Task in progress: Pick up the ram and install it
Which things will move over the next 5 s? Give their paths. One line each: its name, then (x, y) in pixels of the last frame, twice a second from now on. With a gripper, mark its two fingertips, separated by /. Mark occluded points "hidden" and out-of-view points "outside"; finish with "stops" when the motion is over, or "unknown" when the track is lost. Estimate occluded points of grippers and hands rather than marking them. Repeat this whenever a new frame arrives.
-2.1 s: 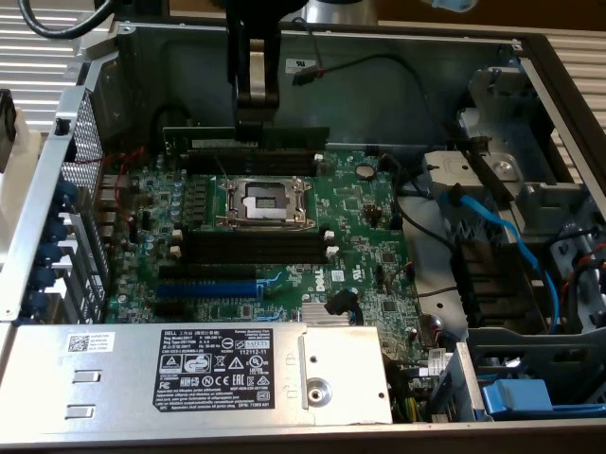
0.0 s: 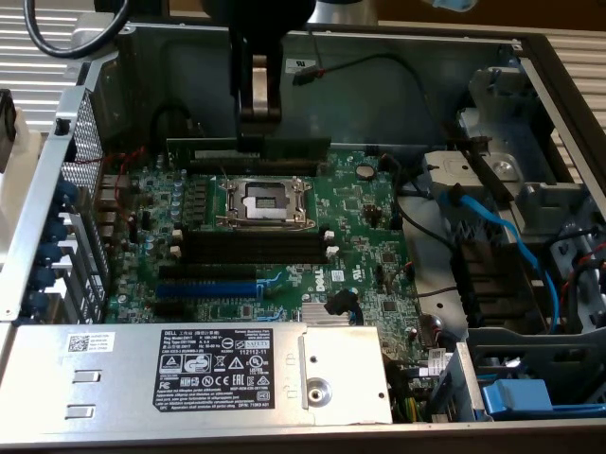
green RAM stick: (249, 151) (249, 152) (248, 154) (248, 155) (248, 156) (247, 158) (246, 160) (246, 161) (246, 163) (248, 165) (250, 167)
gripper: (248, 151)/(248, 153) (248, 154)/(248, 156) (248, 155)/(249, 157) (248, 155)/(249, 158) (248, 157)/(248, 159) (246, 159)/(246, 161) (245, 159)/(245, 161) (245, 162)/(245, 164) (245, 164)/(245, 166) stops

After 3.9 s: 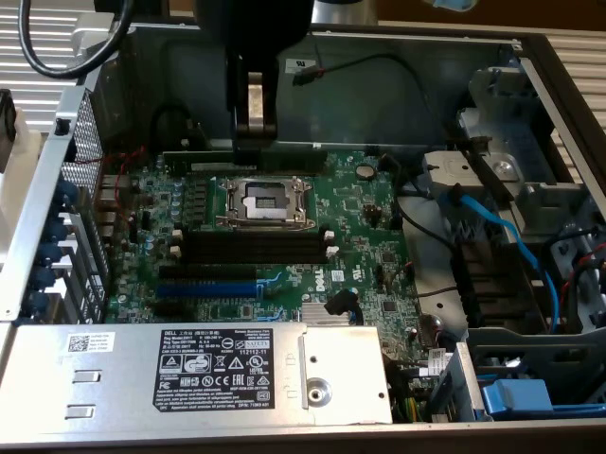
green RAM stick: (245, 163) (247, 164) (250, 166) (252, 168) (254, 170) (255, 173) (256, 179) (257, 187) (258, 194) (259, 198) (261, 203)
gripper: (245, 164)/(245, 166) (245, 165)/(246, 167) (246, 167)/(246, 169) (254, 170)/(254, 172) (254, 171)/(254, 173) (255, 174)/(255, 176) (255, 181)/(255, 183) (256, 189)/(257, 191) (257, 197)/(258, 199) (259, 202)/(259, 204) (261, 204)/(261, 207)

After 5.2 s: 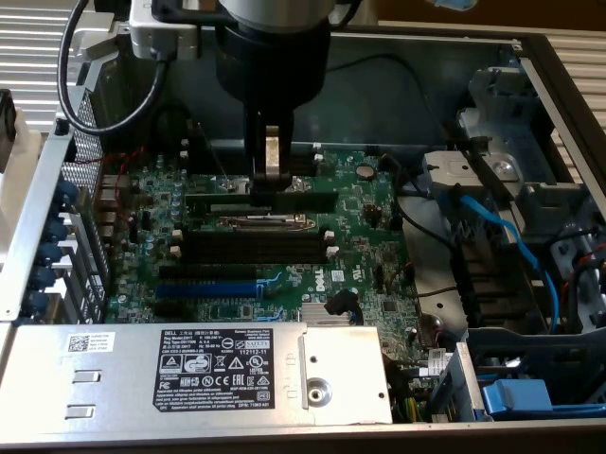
green RAM stick: (261, 204) (260, 208) (259, 211) (258, 214) (258, 217) (258, 217) (258, 218) (258, 218) (258, 220) stops
gripper: (261, 206)/(261, 208) (261, 210)/(262, 213) (258, 214)/(258, 216) (258, 218)/(258, 220) (258, 219)/(258, 221) (258, 220)/(258, 222) (258, 221)/(258, 223) (259, 221)/(259, 223) (259, 222)/(259, 224) (257, 226)/(257, 228) (256, 228)/(256, 230)

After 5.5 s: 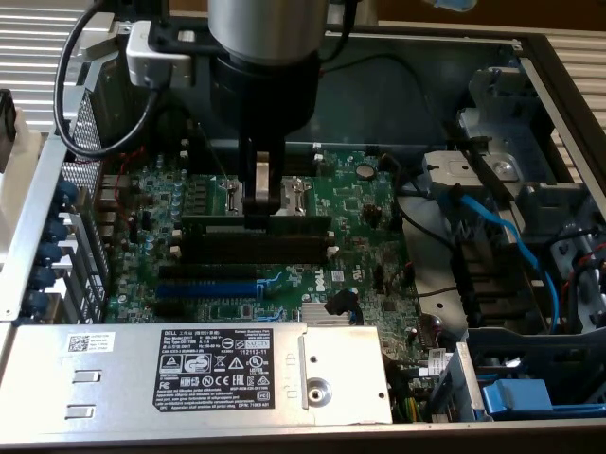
gripper: (256, 230)/(256, 232) (256, 232)/(256, 234) (256, 235)/(256, 237) (256, 237)/(256, 239) (256, 237)/(256, 240) (255, 238)/(255, 240) stops

